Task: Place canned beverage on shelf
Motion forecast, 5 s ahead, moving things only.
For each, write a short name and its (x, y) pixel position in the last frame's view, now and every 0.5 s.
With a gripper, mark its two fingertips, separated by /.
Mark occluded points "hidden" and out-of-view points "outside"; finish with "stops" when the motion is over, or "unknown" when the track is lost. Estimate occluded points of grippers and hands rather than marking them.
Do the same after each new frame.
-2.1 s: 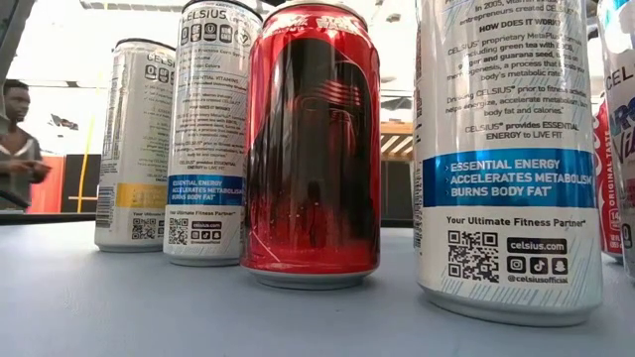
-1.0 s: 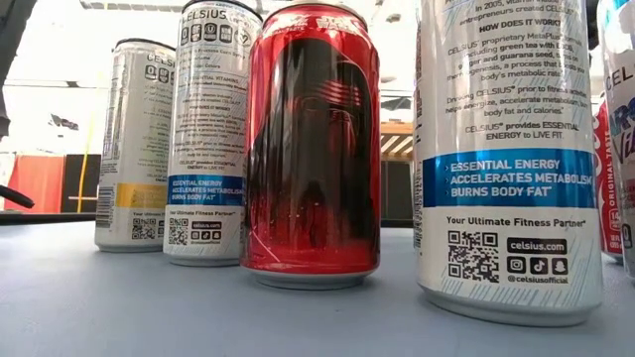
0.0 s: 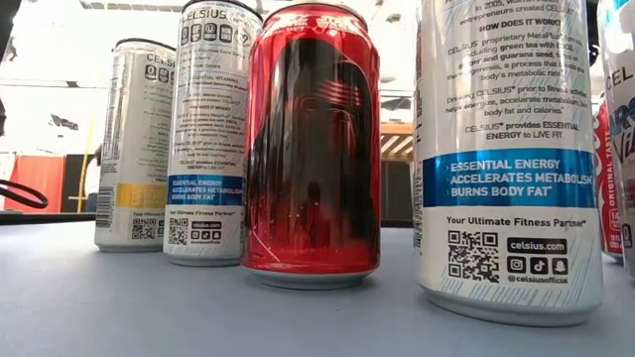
robot's left gripper: outside outside outside (275, 10)/outside (350, 20)/outside (361, 82)/(366, 59) (351, 108)/(360, 91) (354, 126)/(370, 108) (348, 137)/(366, 121) (355, 131)/(368, 116) (387, 56)/(402, 29)

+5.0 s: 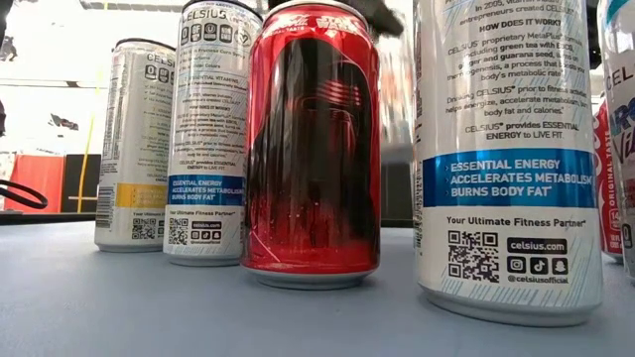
robot's left gripper: (387, 56)/(402, 29) (369, 16)/outside (353, 53)/(364, 38) (349, 63)/(359, 46) (350, 54)/(357, 36) (346, 47)/(351, 27) (329, 28)/(335, 8) (316, 12)/outside outside outside outside
robot's right gripper: (535, 83)/(539, 98) (530, 81)/(534, 95) (528, 84)/(531, 98) (514, 89)/(520, 102) (500, 81)/(506, 95) (481, 30)/(488, 48) (406, 12)/(411, 25) (355, 7)/(357, 24) outside outside outside

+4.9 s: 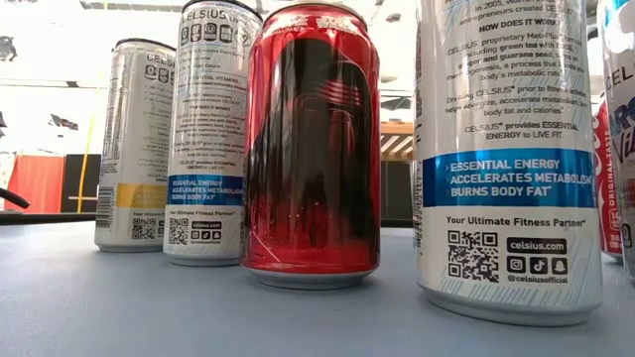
white can with green and orange print: hidden hidden hidden hidden hidden hidden (369, 71) (377, 79) (386, 87) (387, 96) (390, 98)
robot's right gripper: outside outside (339, 3)/(344, 18) (339, 41)/(346, 54) (336, 49)/(342, 64) (341, 57)/(344, 63) (358, 44)/(361, 50) (376, 56)/(379, 60) (389, 60)/(391, 64) (382, 80)/(383, 83) (387, 84)/(388, 87)

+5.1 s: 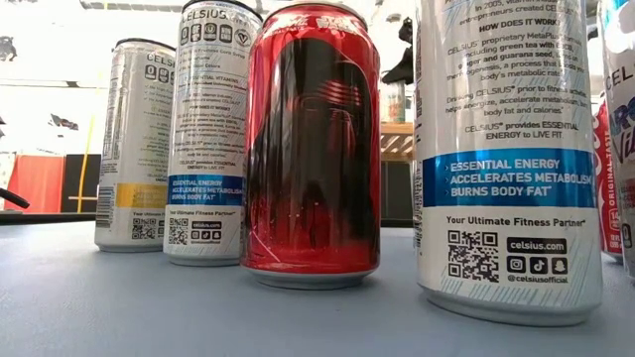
white Celsius can with yellow band: (138, 147) (138, 147) (138, 147) (138, 147) (138, 147) (138, 147) (138, 147) (138, 147) (140, 146) (137, 146) (127, 138)
robot's left gripper: outside outside outside outside outside outside (163, 29)/outside (167, 52)/(173, 5) (179, 77)/(181, 37) (168, 97)/(169, 62) (144, 104)/(167, 74)
robot's right gripper: (387, 84)/(388, 88) (388, 84)/(389, 90) (388, 83)/(390, 90) (394, 39)/(395, 48) outside outside outside outside/(409, 1) outside/(411, 6) stops

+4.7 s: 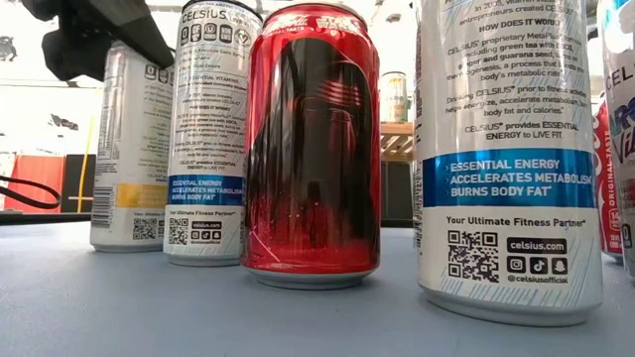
white Celsius can with yellow band: (134, 147) (122, 133) (184, 15) hidden hidden hidden hidden hidden hidden hidden hidden
robot's left gripper: (160, 102)/(166, 72) (138, 93)/(167, 70) (181, 41)/(213, 25) outside outside outside (301, 34)/(291, 20) (293, 37)/(279, 21) (287, 45)/(275, 25) (287, 50)/(276, 28) (289, 56)/(283, 38)
robot's right gripper: outside/(412, 7) outside/(413, 9) outside/(413, 9) outside/(413, 10) outside/(413, 10) (403, 2)/(403, 19) outside/(394, 13) stops

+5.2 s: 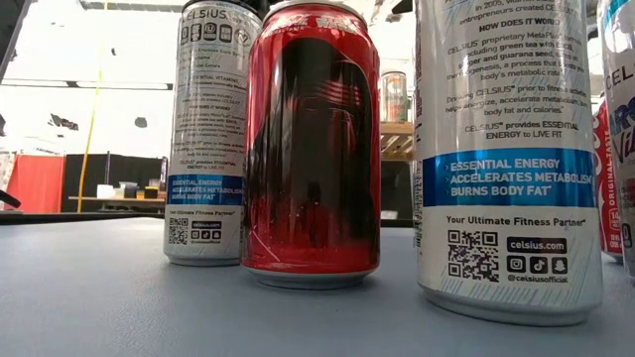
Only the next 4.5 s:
robot's left gripper: (292, 51)/(285, 33) (292, 37)/(288, 25) outside outside outside outside outside outside (253, 2)/outside (296, 35)/(317, 34)
robot's right gripper: outside/(394, 12) (357, 8)/(358, 23) (298, 9)/(301, 21) (275, 11)/(277, 29) (272, 41)/(276, 57) (275, 46)/(278, 61) (276, 55)/(280, 66) (279, 58)/(283, 65) (311, 32)/(320, 37) (333, 27)/(342, 32)

